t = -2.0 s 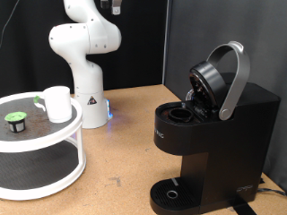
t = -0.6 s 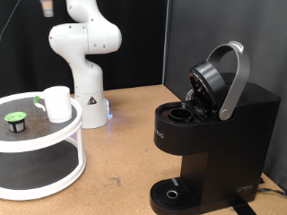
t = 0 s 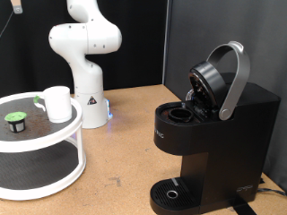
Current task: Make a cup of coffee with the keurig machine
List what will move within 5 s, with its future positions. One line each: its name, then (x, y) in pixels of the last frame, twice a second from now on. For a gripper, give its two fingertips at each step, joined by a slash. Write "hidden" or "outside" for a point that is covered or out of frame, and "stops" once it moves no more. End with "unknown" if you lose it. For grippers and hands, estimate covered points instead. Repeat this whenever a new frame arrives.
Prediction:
green-lidded coffee pod: (16, 122) (16, 122) (16, 122) (16, 122) (16, 122) (16, 122) (16, 122) (16, 122) (16, 122) (13, 121) (7, 108)
robot gripper: (18, 12)/(17, 7) (27, 16)/(9, 10) (27, 26)/(6, 19) (29, 44)/(1, 41) (28, 65)/(0, 60) (29, 82)/(0, 78) (27, 106)/(0, 101) (28, 119)/(0, 114) (27, 121)/(0, 116) (23, 120)/(1, 116) (16, 106)/(0, 105)

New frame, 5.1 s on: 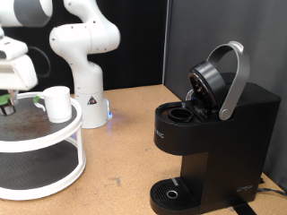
green-lidded coffee pod: (5, 105) (11, 97) (36, 92) (57, 89) (82, 73) (101, 66) (127, 59) (144, 58) (161, 57) (170, 64) (173, 79)
robot gripper: (14, 103)/(0, 102) (19, 94)/(4, 95) (40, 89)/(24, 91) (60, 86)/(49, 87) (83, 71)/(72, 73) (100, 65)/(91, 67) (127, 60)/(118, 60) (144, 60)/(135, 60) (162, 59)/(153, 59) (171, 67)/(163, 66) (175, 81)/(167, 78)

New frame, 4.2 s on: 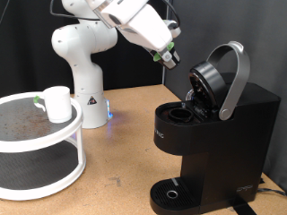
green-lidded coffee pod: (168, 56) (171, 70) (174, 84) (177, 99) (177, 109) (179, 110) (178, 110) (179, 113) (180, 117) stops
robot gripper: (169, 59)/(160, 58) (172, 73)/(164, 71) (176, 87)/(168, 83) (180, 102)/(172, 96) (180, 112)/(173, 106) (183, 112)/(175, 106) (186, 115)/(173, 104) (189, 118)/(172, 103) (189, 117)/(172, 102) (184, 111)/(167, 97) (161, 88)/(147, 77)

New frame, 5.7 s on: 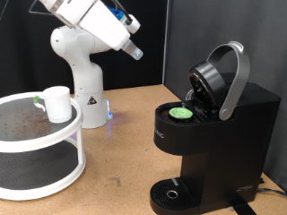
coffee machine lid with silver handle: (218, 82) (218, 82) (218, 82) (218, 82) (218, 82) (218, 82) (218, 82) (218, 82) (217, 81) (207, 89) (198, 96)
robot gripper: (140, 56)/(129, 51) (178, 35)/(163, 31) (199, 30)/(181, 27) (228, 22)/(206, 20) (258, 14)/(232, 13) (271, 20)/(247, 19) (274, 36)/(256, 32) (258, 41)/(252, 39) (245, 45)/(239, 43) (216, 61)/(212, 59) (188, 78)/(184, 75)

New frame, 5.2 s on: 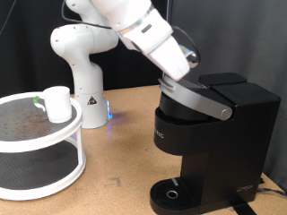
coffee machine lid with silver handle: (194, 99) (193, 105) stops
robot gripper: (177, 84)/(173, 81) (162, 99)/(159, 96) (159, 102)/(156, 100) (159, 84)/(156, 81) (152, 72)/(149, 70) (138, 69)/(136, 66) (122, 63)/(121, 59) (104, 52)/(106, 48) (93, 42)/(95, 38) (71, 38)/(73, 34) (56, 34)/(58, 31)

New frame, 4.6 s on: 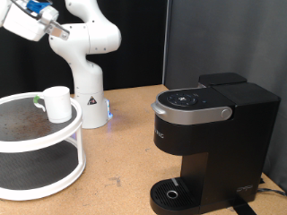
robot gripper: (66, 38)/(69, 34) (53, 34)/(55, 30) (42, 37)/(45, 33) (35, 49)/(38, 46) (27, 62)/(31, 58) (26, 82)/(31, 76) (26, 95)/(35, 84) (29, 101)/(39, 88) (33, 105)/(43, 91) (36, 103)/(42, 92) (37, 98)/(41, 90)

